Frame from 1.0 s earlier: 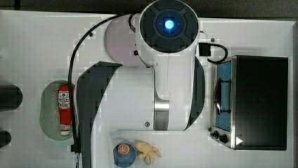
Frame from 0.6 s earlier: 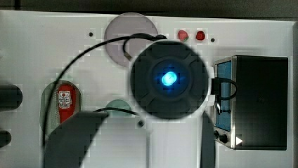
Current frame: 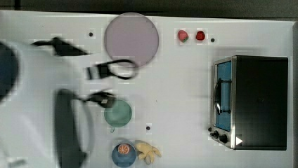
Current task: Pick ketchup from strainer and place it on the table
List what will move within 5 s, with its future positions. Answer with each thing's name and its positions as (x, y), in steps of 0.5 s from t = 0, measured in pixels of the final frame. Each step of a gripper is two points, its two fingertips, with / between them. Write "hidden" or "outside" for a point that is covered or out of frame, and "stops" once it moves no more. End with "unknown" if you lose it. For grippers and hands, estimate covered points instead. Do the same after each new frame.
red ketchup bottle: hidden (66, 108) (66, 108) (66, 108) (66, 108) (66, 108) hidden (56, 110) (49, 101) hidden (172, 83)
gripper: (108, 96)/(79, 81) (56, 112)/(27, 108) (47, 114)/(20, 113) (71, 116)/(49, 115) (75, 108)/(54, 107) (73, 102)/(54, 101) (71, 104)/(57, 103) (58, 108)/(42, 104) (60, 90)/(41, 86) (140, 65)/(123, 60) (195, 76)/(180, 67)

